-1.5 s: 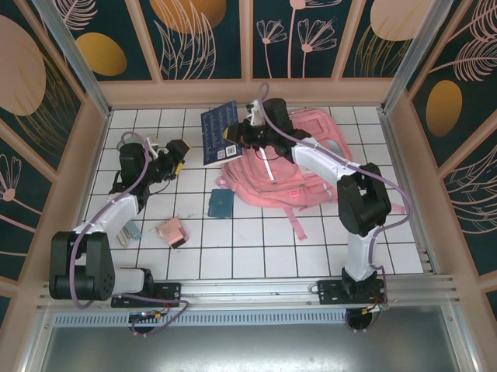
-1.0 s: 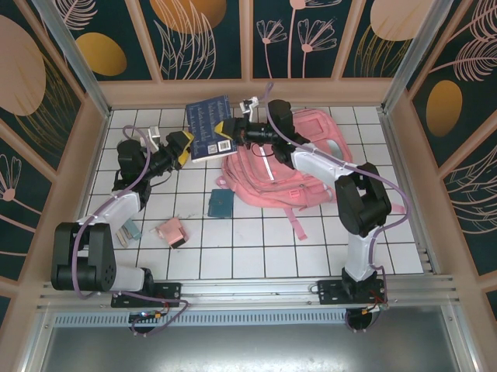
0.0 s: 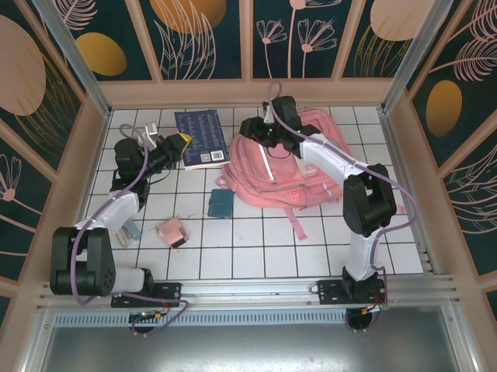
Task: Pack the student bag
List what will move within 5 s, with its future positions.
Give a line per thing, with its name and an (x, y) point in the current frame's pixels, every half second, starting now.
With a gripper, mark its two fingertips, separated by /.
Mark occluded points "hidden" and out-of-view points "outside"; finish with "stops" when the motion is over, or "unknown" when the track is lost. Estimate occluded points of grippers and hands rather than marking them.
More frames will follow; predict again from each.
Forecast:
dark blue book: (202, 139) (200, 140) (199, 141) (212, 149) (241, 154) (273, 158) (299, 161) (299, 161) hidden hidden hidden
pink backpack: (287, 160) (287, 160) (288, 160) (289, 156) (291, 151) (292, 151) (293, 150) (294, 150) (291, 153) (286, 157) (283, 160)
robot's left gripper: (189, 139)/(189, 138) (186, 141)/(187, 140) (186, 141)/(186, 140) (190, 151)/(191, 150) (228, 154)/(229, 153) (280, 150)/(281, 149) (300, 161)/(305, 157) (285, 158)/(300, 150) (234, 162)/(252, 154) (173, 169)/(191, 156) (134, 163)/(155, 147)
robot's right gripper: (240, 130)/(249, 135) (240, 159)/(251, 158) (251, 159)/(255, 158) (258, 143)/(259, 143) (283, 114)/(283, 114) (288, 111)/(289, 111) (290, 111)/(291, 111) (293, 112)/(293, 112) (284, 121)/(285, 122) (272, 131)/(272, 131) (268, 131)/(268, 132)

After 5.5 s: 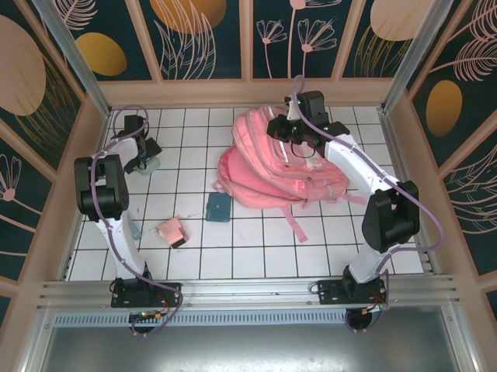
pale green case: (140, 156) (140, 158) (179, 150) (224, 151) (261, 162) (270, 168) stops
robot's left gripper: (131, 166)/(151, 153) (135, 168)/(149, 158) (159, 161)/(173, 151) (222, 159)/(236, 151) (264, 170)/(279, 164) (265, 175)/(283, 168) (261, 175)/(284, 166) (224, 169)/(247, 157) (185, 198)/(208, 182) (167, 235)/(187, 218) (167, 237)/(187, 220)
robot's right gripper: (267, 129)/(268, 129) (267, 129)/(268, 129) (276, 120)/(277, 120) (279, 117)/(280, 118) (280, 118)/(280, 118) (279, 118)/(280, 119) (279, 119)/(280, 119) (279, 120)/(279, 120) (273, 123)/(274, 123) (270, 126)/(270, 126) (268, 127)/(268, 127)

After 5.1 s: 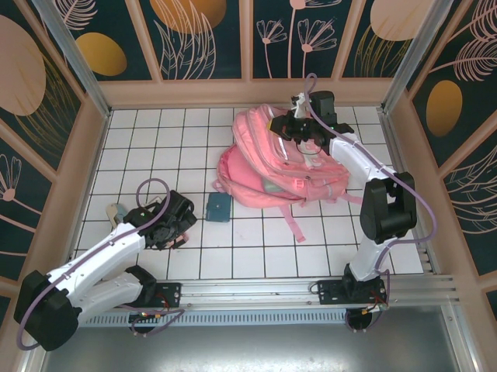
small pink and black box: (172, 232) (170, 240) (170, 240) (170, 239) hidden hidden hidden hidden hidden (252, 177) (252, 177)
robot's left gripper: (166, 237)/(187, 220) (160, 244)/(181, 228) (159, 254)/(181, 239) (167, 249)/(182, 239) (183, 212)/(198, 203) (224, 169)/(239, 162) (237, 178)/(252, 174) (246, 186)/(262, 182) (231, 174)/(256, 167) (189, 185)/(209, 175) (210, 203)/(231, 198)
robot's right gripper: (268, 127)/(268, 127) (268, 127)/(268, 127) (266, 128)/(267, 129) (266, 128)/(267, 129) (270, 123)/(270, 123) (280, 115)/(280, 115) (280, 115)/(280, 115) (280, 115)/(280, 115) (280, 116)/(280, 116) (275, 118)/(276, 118) (275, 118)/(276, 118)

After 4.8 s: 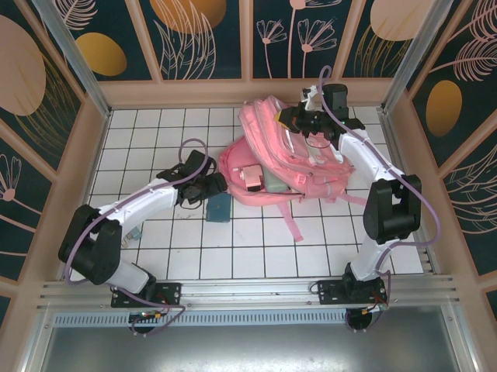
teal wallet: (218, 207) (218, 207) (217, 208) (213, 202) (208, 194) (223, 167) (245, 158) (248, 158) (247, 159) stops
robot's left gripper: (201, 194)/(221, 186) (209, 206)/(232, 202) (208, 206)/(228, 204) (206, 206)/(212, 205) (204, 201)/(204, 201) (225, 150)/(226, 150) (249, 144)/(249, 144) (246, 152)/(261, 151) (209, 150)/(226, 144) (153, 188)/(166, 178) (118, 218)/(125, 209)

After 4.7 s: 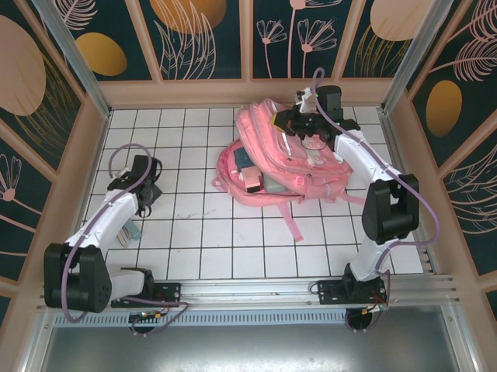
light blue and cream stapler: (123, 225) (121, 223) (119, 222) (129, 209) (143, 194) (194, 155) (226, 149) (243, 145) (255, 145) (265, 149) (272, 155)
robot's left gripper: (136, 204)/(147, 194) (111, 230)/(118, 220) (112, 235)/(117, 226) (118, 228)/(119, 226) (134, 209)/(135, 208) (185, 155)/(187, 155) (219, 147)/(221, 148) (235, 140)/(236, 141) (252, 136)/(254, 137) (266, 153)/(268, 154) (263, 156)/(275, 157)
robot's right gripper: (271, 121)/(271, 122) (266, 120)/(267, 120) (265, 121)/(266, 121) (265, 121)/(266, 121) (268, 119)/(268, 119) (279, 112)/(279, 112) (282, 111)/(282, 111) stops

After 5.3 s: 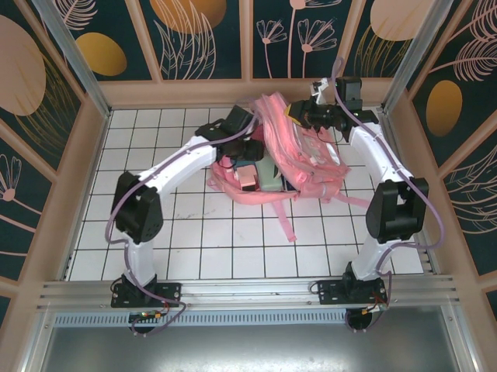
pink backpack: (281, 152) (281, 160) (280, 160) (268, 161) (256, 155) (257, 156) (257, 156) (257, 156) (262, 152) (267, 149) (271, 148)
teal wallet: (242, 157) (241, 160) hidden hidden (230, 175) hidden hidden hidden hidden hidden hidden
robot's left gripper: (245, 152)/(258, 153) (208, 157)/(223, 156) (219, 157)/(219, 157) (205, 174)/(205, 174) (225, 192)/(225, 192) (230, 198)/(247, 195) (206, 153)/(224, 148) (196, 143)/(211, 137) (208, 154)/(208, 154) (230, 173)/(231, 173) (221, 166)/(231, 159)
robot's right gripper: (286, 113)/(287, 114) (293, 121)/(301, 128) (279, 187)/(286, 191) (283, 189)/(289, 192) (289, 157)/(294, 160) (301, 153)/(310, 159) (289, 169)/(300, 175) (258, 182)/(270, 190) (280, 180)/(284, 183) (319, 161)/(324, 165) (321, 150)/(328, 155)

